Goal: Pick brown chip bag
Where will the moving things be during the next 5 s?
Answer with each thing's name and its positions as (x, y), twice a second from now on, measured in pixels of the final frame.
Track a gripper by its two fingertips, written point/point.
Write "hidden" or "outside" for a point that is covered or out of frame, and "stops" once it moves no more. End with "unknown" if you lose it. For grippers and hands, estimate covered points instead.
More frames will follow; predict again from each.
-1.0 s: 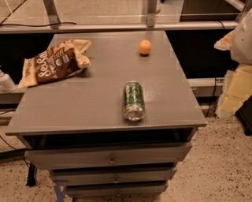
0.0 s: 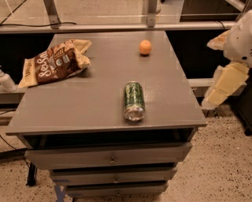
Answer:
brown chip bag: (56, 63) (56, 63) (56, 63) (56, 63) (56, 63) (56, 63) (56, 63) (55, 63) (54, 63) (49, 62) (48, 62)
robot gripper with yellow fingers: (205, 107)/(208, 45) (176, 89)/(182, 37) (159, 79)/(166, 30) (143, 69)/(150, 23) (135, 64)/(138, 14) (125, 61)/(116, 10) (113, 62)/(98, 13) (101, 62)/(90, 16) (89, 62)/(85, 17) (83, 66)/(81, 23) (83, 71)/(82, 31)

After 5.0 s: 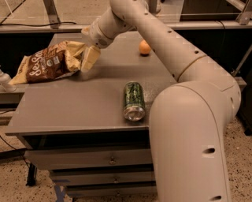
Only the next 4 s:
brown chip bag: (48, 62) (48, 62) (45, 64) (43, 64) (44, 64) (53, 56) (64, 47) (77, 37) (90, 27)
robot gripper with yellow fingers: (83, 71)/(82, 31) (83, 76)/(79, 38) (78, 74)/(75, 45) (74, 67)/(72, 51) (74, 58)/(74, 54) (79, 47)/(77, 42) outside outside outside

